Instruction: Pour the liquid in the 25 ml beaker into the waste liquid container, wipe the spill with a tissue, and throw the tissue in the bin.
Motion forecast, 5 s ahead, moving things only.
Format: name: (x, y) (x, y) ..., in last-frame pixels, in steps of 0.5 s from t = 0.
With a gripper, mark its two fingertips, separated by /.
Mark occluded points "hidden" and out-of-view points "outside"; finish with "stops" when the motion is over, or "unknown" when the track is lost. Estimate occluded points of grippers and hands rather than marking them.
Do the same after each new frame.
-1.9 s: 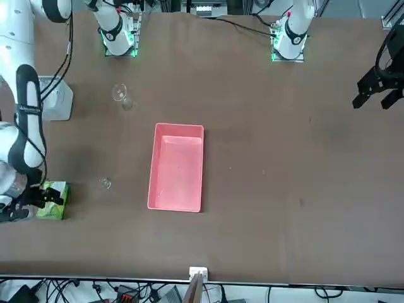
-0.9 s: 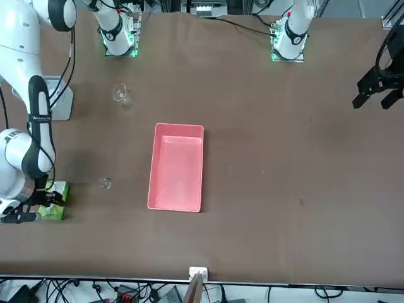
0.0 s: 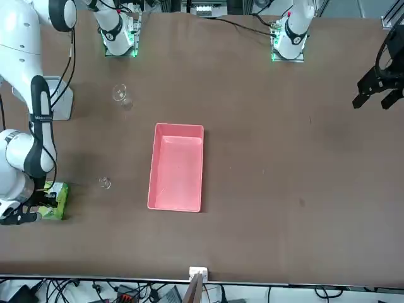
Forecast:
white tissue: (54, 196) (52, 195) (53, 193) (54, 193) (68, 195) (85, 194) (107, 187) (128, 180) (139, 174) (143, 174) (144, 174)
left gripper: (57, 205)/(56, 199) (58, 203)/(57, 200) (59, 196)/(58, 193) (63, 189)/(62, 186) (74, 190)/(74, 186) (88, 189)/(88, 185) (110, 180)/(109, 177) (131, 172)/(131, 169) (140, 174)/(140, 170) (144, 174)/(144, 170) (146, 175)/(146, 171)

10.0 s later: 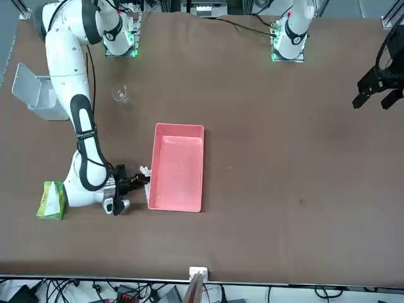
white tissue: (147, 181) (147, 181) (147, 181) (147, 181) (146, 182) (145, 181) (127, 174) (109, 168) (87, 153) (63, 127) (47, 101)
left gripper: (150, 181)/(150, 177) (150, 181)/(150, 177) (150, 181)/(150, 177) (150, 181)/(150, 177) (150, 183)/(150, 179) (148, 179)/(147, 175) (127, 168)/(126, 164) (105, 157)/(105, 153) (80, 140)/(80, 136) (56, 114)/(56, 110) (41, 87)/(40, 83)

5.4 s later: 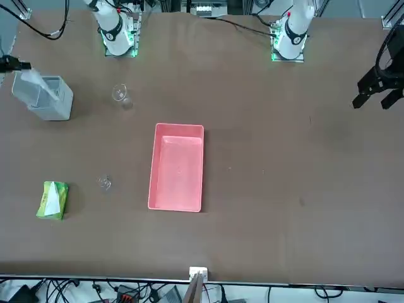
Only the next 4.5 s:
white tissue: (38, 81) (40, 74) (40, 71) (39, 74) (44, 84) (51, 96) stops
left gripper: (32, 68)/(30, 64) (32, 62)/(31, 59) (32, 59)/(31, 55) (32, 58)/(31, 54) (32, 59)/(31, 55) (32, 64)/(31, 60) (36, 82)/(35, 77) (38, 100)/(37, 95) (42, 110)/(42, 104) (50, 114)/(50, 109)

